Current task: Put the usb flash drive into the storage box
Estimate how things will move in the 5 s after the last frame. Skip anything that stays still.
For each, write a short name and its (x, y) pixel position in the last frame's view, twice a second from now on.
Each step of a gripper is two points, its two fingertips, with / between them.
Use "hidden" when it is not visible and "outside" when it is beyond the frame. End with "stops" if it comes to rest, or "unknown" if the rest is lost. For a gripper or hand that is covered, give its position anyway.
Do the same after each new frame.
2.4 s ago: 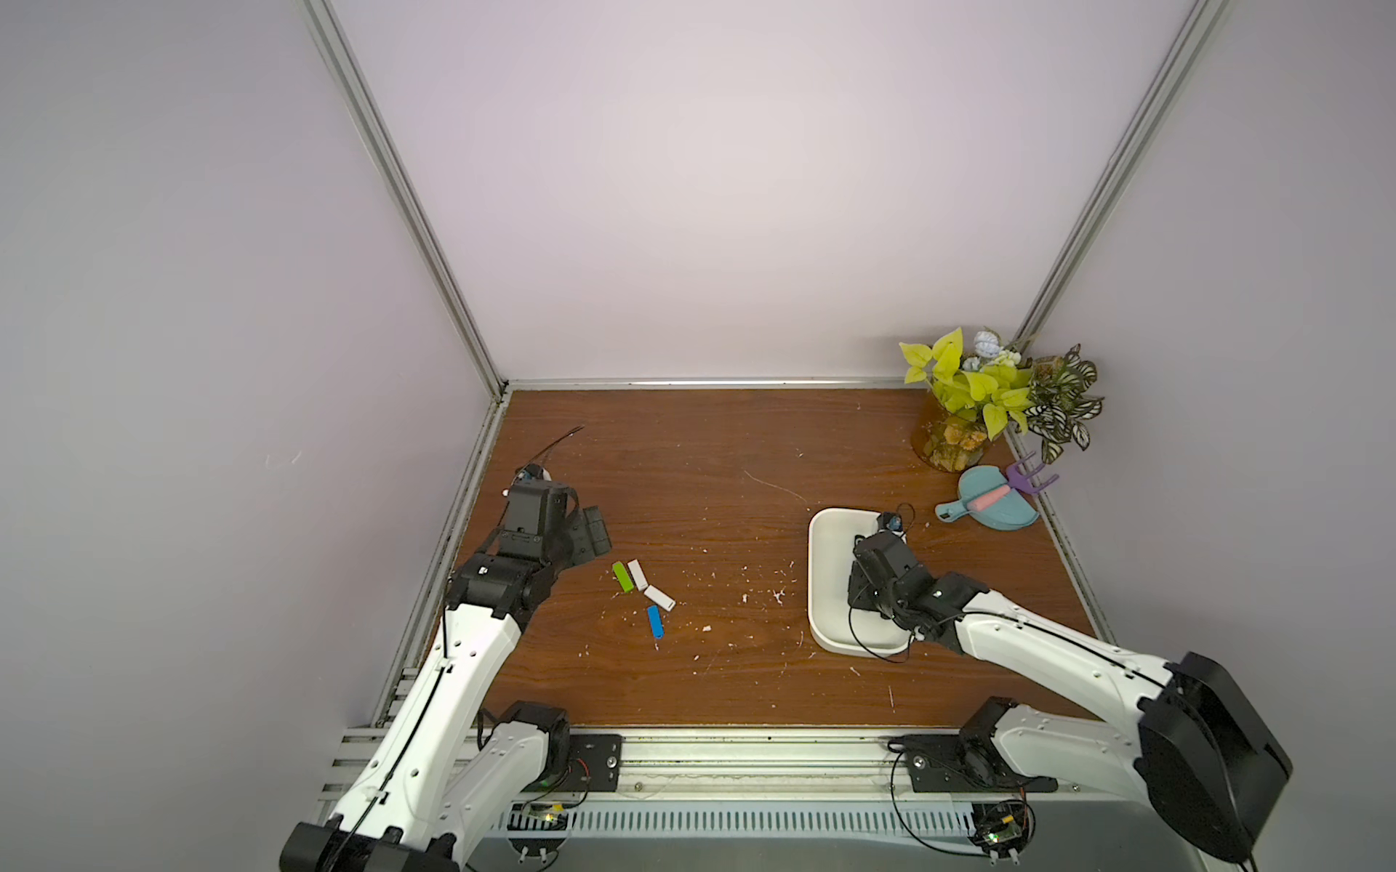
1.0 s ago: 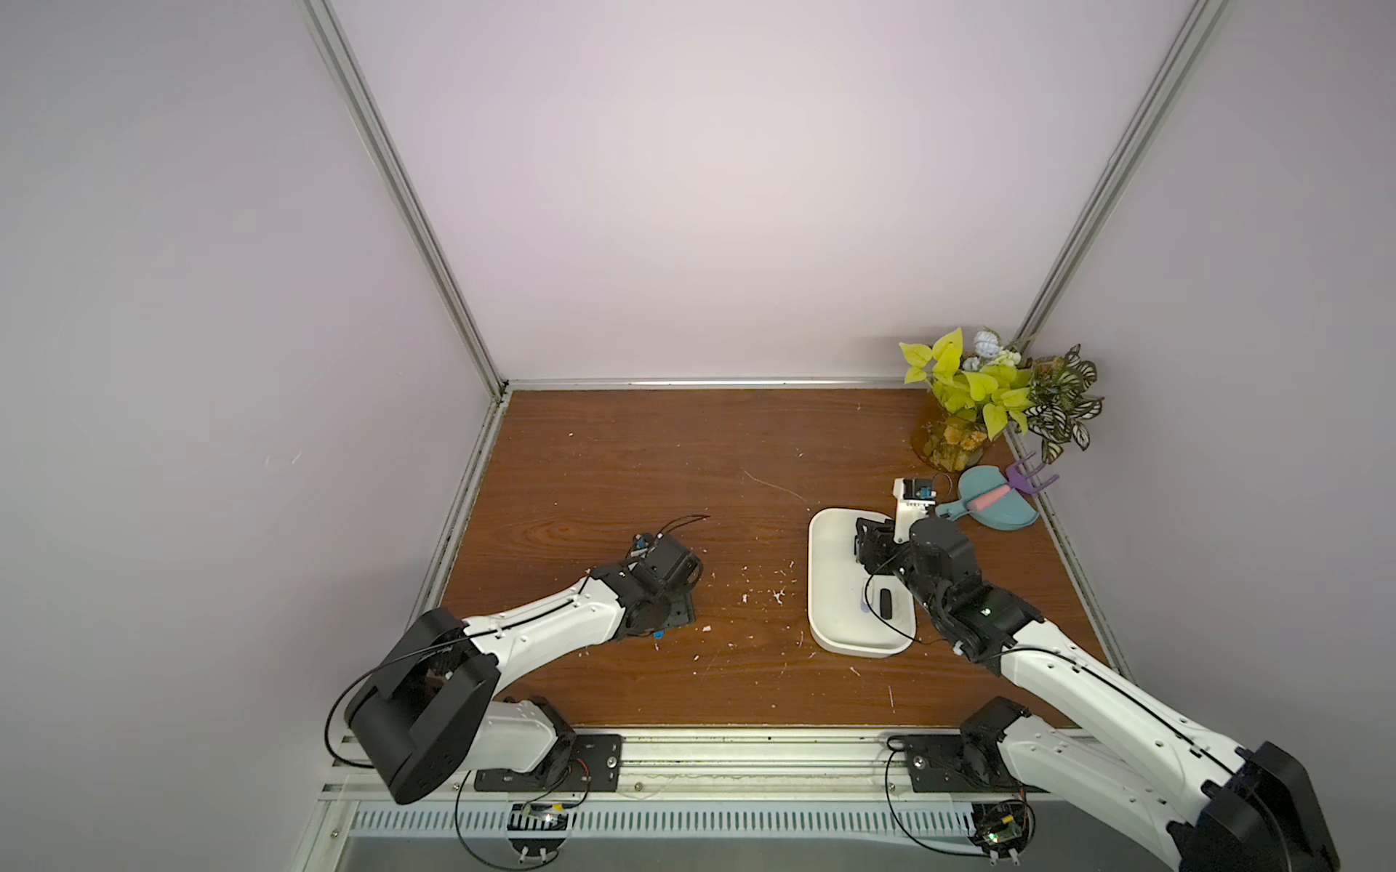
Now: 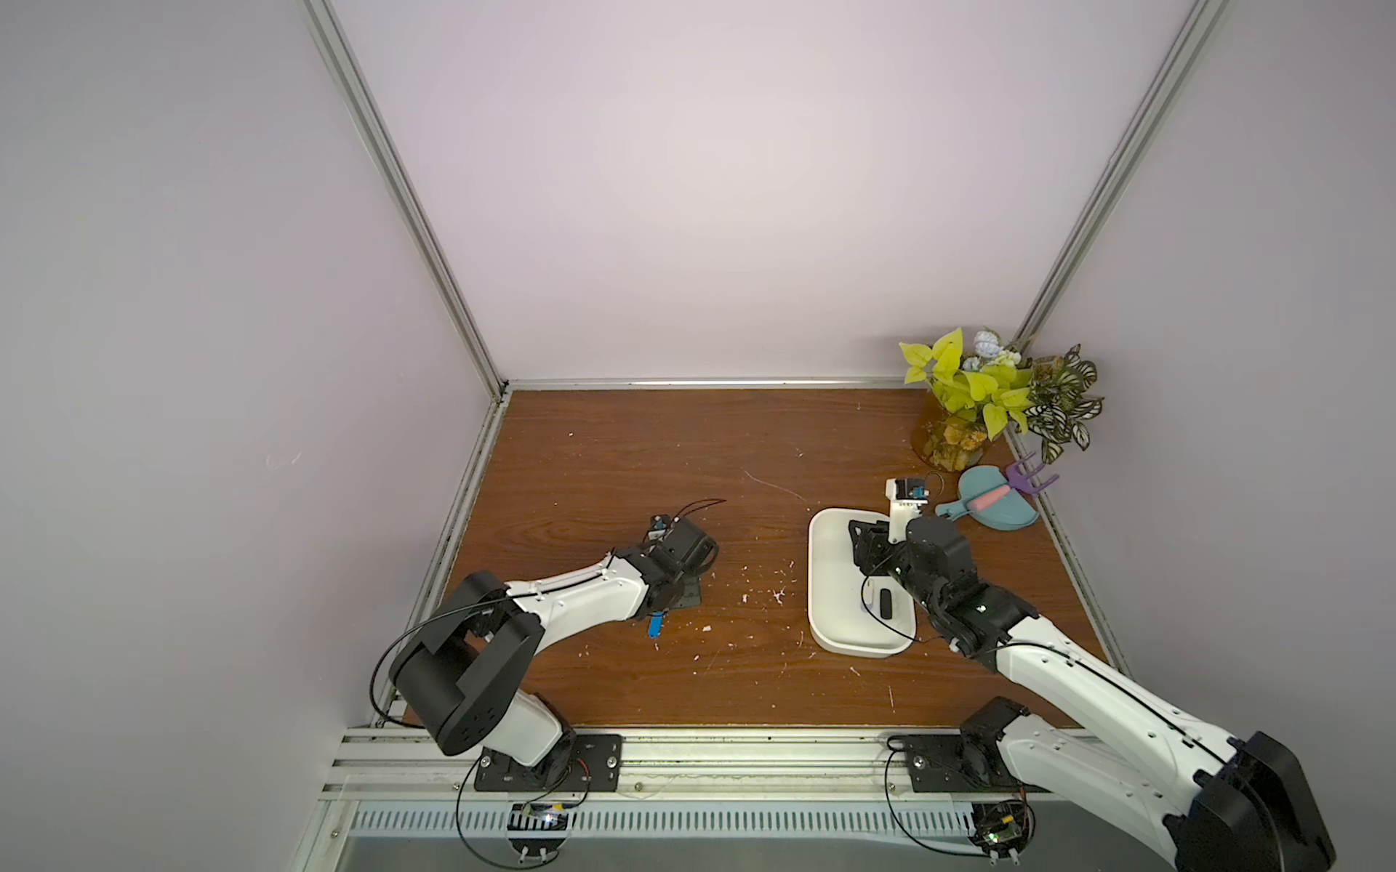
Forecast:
robot's left gripper: (674, 592)/(684, 590) (682, 591)/(687, 590) (774, 546)/(777, 546) (767, 561)/(791, 569) (770, 568)/(793, 587) (789, 555)/(803, 568) (786, 560)/(791, 564) (787, 544)/(792, 546) (866, 541)/(871, 542) (854, 553)/(859, 554) (851, 551)/(856, 551)
robot's right gripper: (850, 522)/(876, 522) (849, 523)/(874, 523) (895, 518)/(919, 524) (899, 523)/(921, 531) (899, 523)/(921, 531) (897, 525)/(920, 533) (895, 526)/(917, 534) (896, 524)/(918, 533) (927, 516)/(949, 528) stops

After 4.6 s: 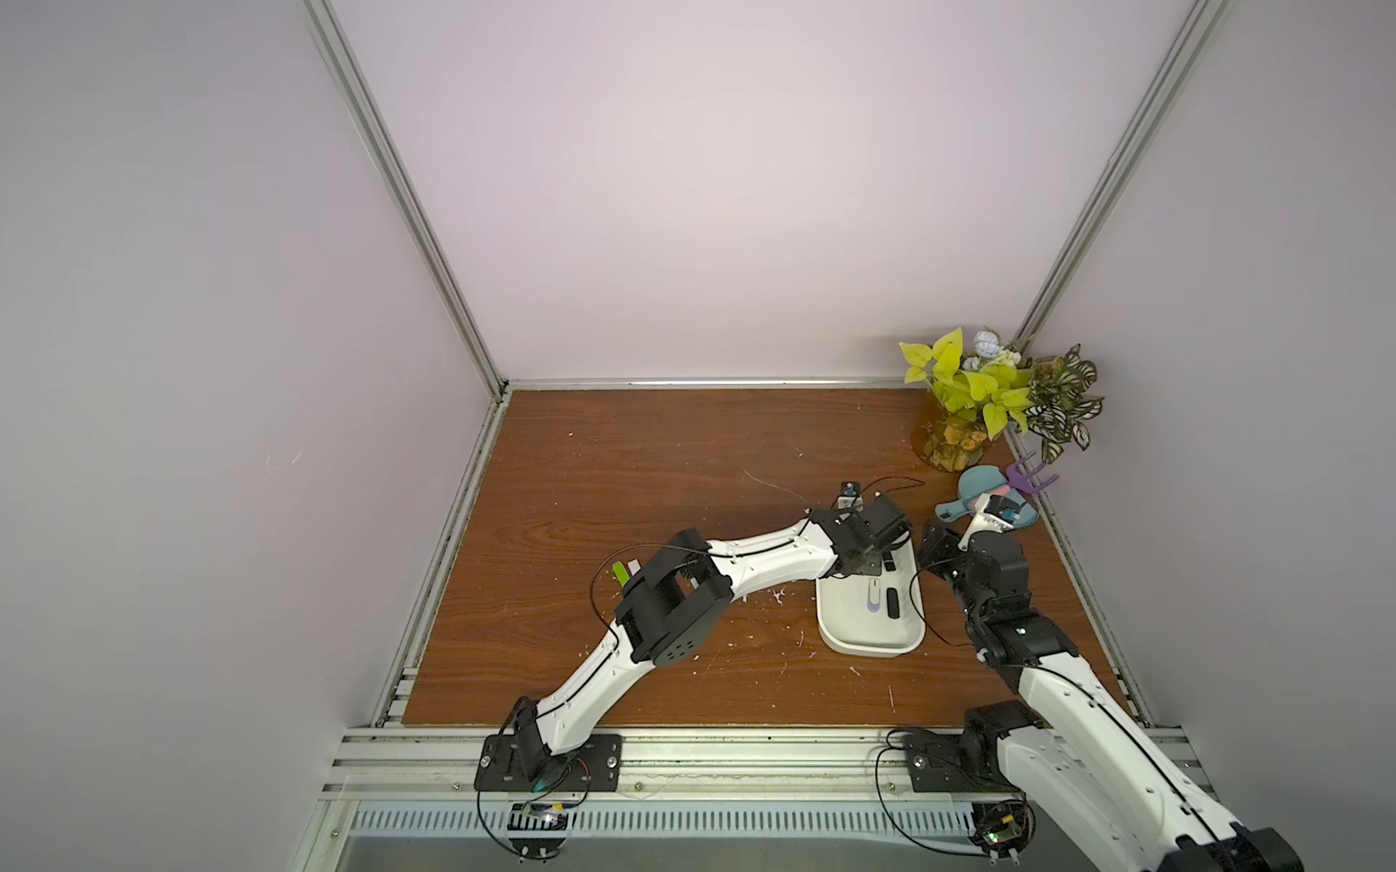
robot's left gripper: (853, 554)/(857, 554) (850, 550)/(854, 550) (843, 547)/(856, 547) (845, 537)/(864, 538) (619, 485)/(657, 471) (535, 539)/(573, 522) stops
robot's right gripper: (927, 520)/(950, 531) (921, 521)/(943, 533) (920, 521)/(942, 533) (918, 521)/(940, 532) (858, 520)/(881, 523) (676, 567)/(700, 557) (629, 567)/(653, 555) (631, 577)/(651, 565) (635, 569)/(648, 561) (641, 568)/(656, 560) (651, 572)/(668, 562)

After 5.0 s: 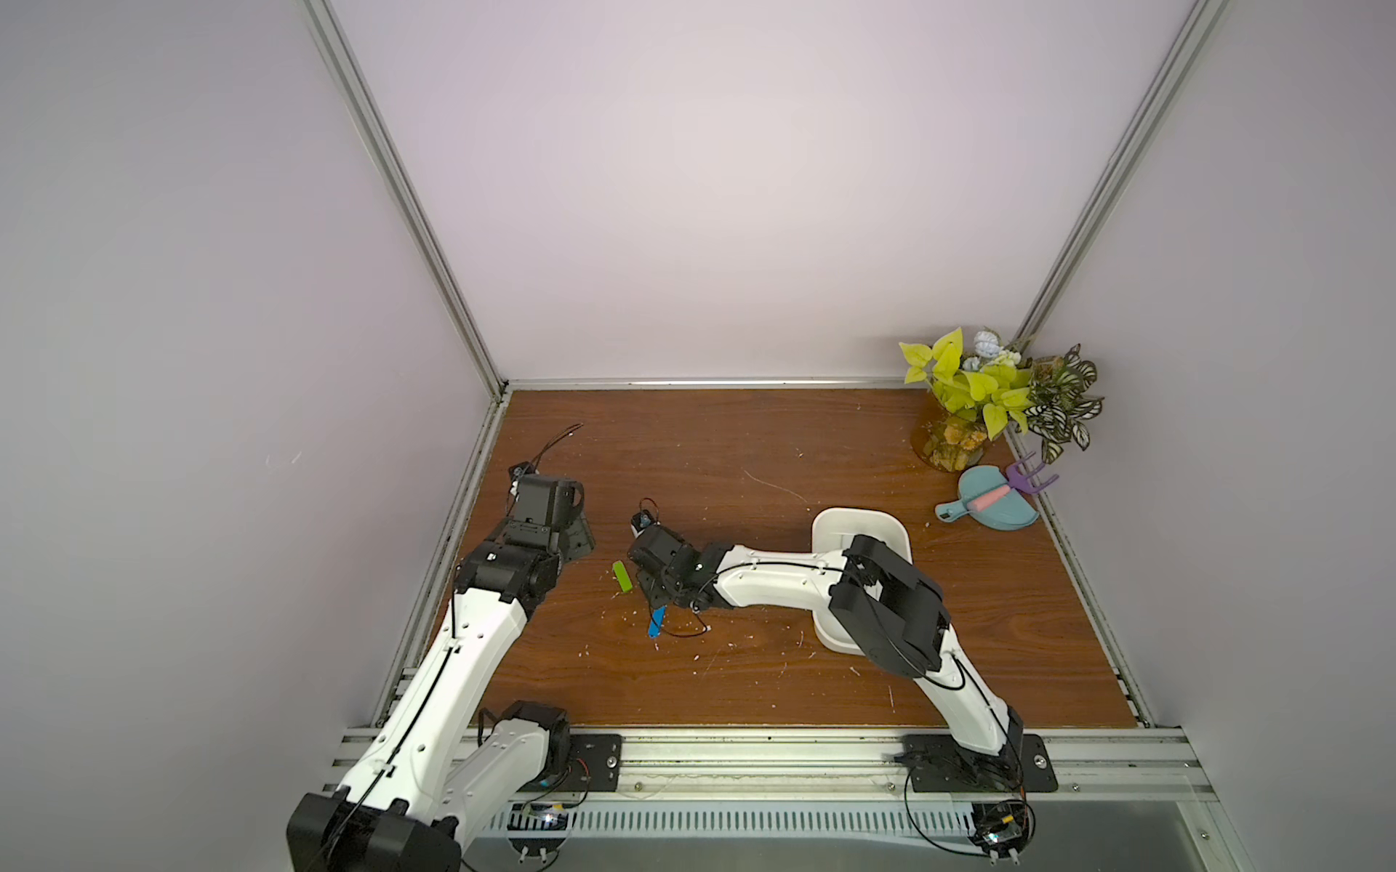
robot's left gripper: (538, 540)/(576, 522) (538, 540)/(576, 522) (539, 540)/(577, 523) (545, 540)/(583, 523) (547, 541)/(585, 524) (549, 540)/(587, 524) (549, 541)/(587, 524) (596, 571)/(631, 559) (618, 589)/(644, 580) (621, 581)/(636, 576) (635, 572)/(639, 571)
robot's right gripper: (651, 572)/(668, 562) (657, 569)/(668, 563) (661, 560)/(669, 555) (821, 541)/(830, 540) (851, 590)/(860, 591) (849, 593)/(857, 594) (840, 579)/(864, 583) (865, 517)/(893, 519) stops

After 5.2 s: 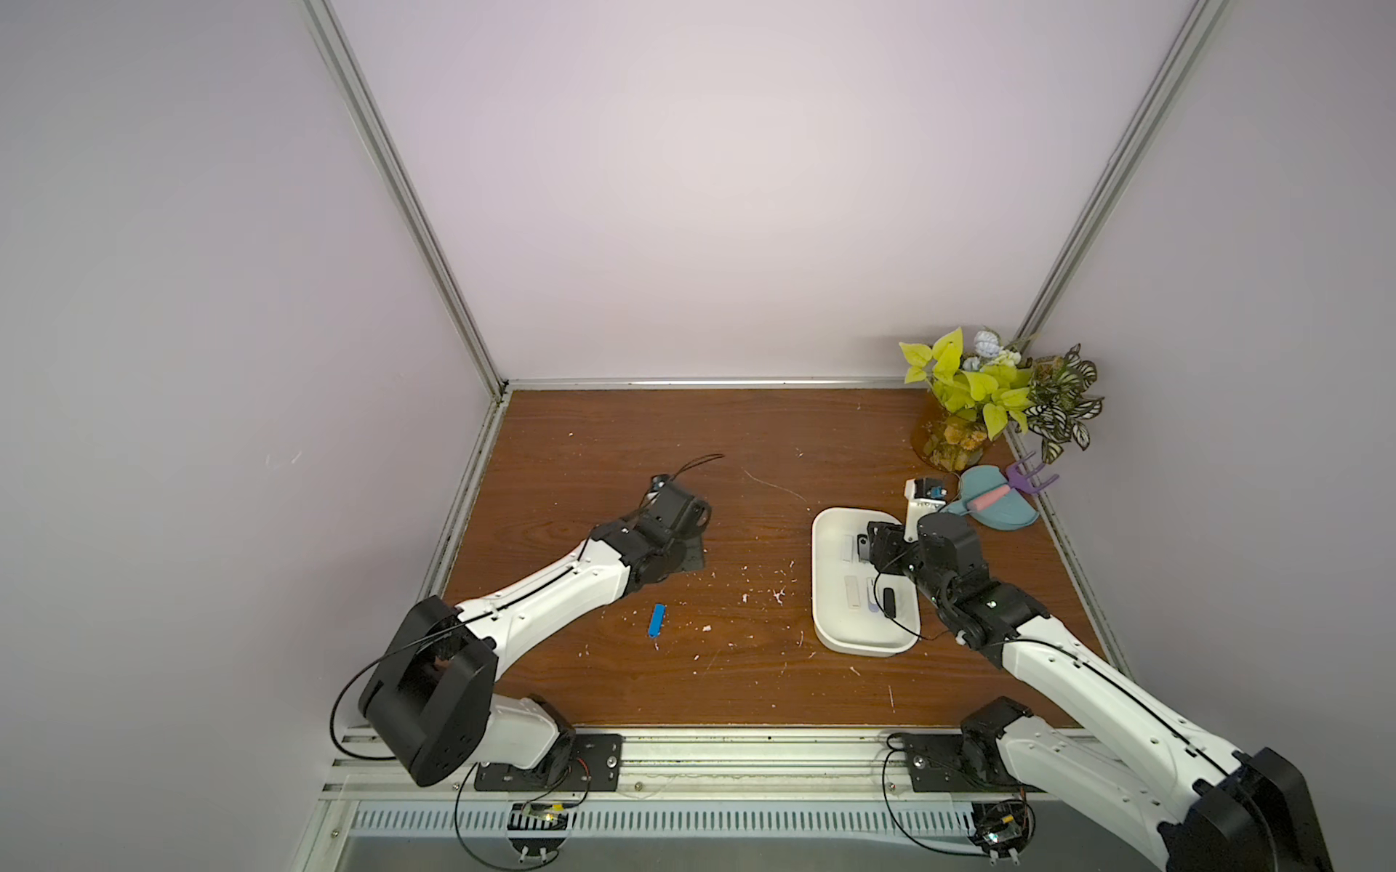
robot's left gripper: (682, 549)/(687, 548) (845, 540)/(850, 540) (845, 555)/(849, 555) (833, 551)/(838, 551) (832, 546)/(837, 547) (824, 538)/(840, 541) (660, 489)/(685, 484) (531, 536)/(562, 521) stops
robot's right gripper: (870, 523)/(897, 526) (927, 523)/(952, 536) (928, 525)/(952, 538) (923, 529)/(946, 541) (920, 529)/(943, 541) (920, 528)/(943, 540) (851, 522)/(874, 528) (663, 615)/(690, 610) (637, 621)/(663, 613) (649, 612)/(662, 606) (654, 610)/(662, 605)

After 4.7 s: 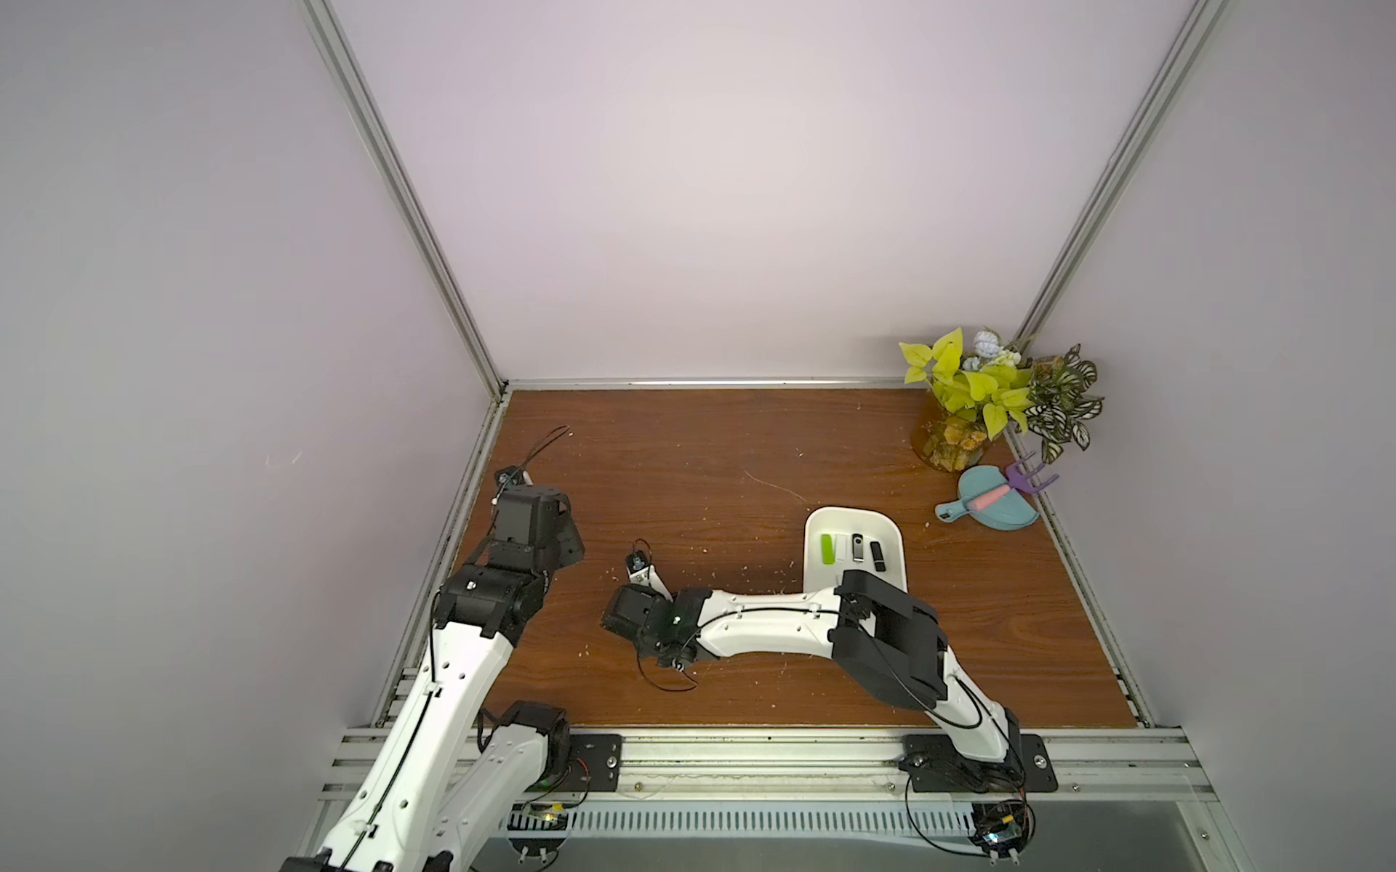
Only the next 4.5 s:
robot's left gripper: (534, 537)/(566, 523) (534, 537)/(567, 522) (534, 538)/(567, 523) (534, 538)/(567, 523) (535, 539)/(568, 524) (538, 539)/(574, 523) (552, 524)/(602, 502) (545, 520)/(598, 512) (546, 516)/(599, 511) (543, 502)/(595, 496)
robot's right gripper: (653, 612)/(661, 608) (658, 583)/(666, 579) (808, 515)/(816, 515) (826, 577)/(834, 578) (820, 581)/(831, 583) (820, 526)/(848, 530) (944, 519)/(1004, 542) (959, 534)/(1017, 557) (921, 504)/(977, 511) (923, 499)/(979, 506)

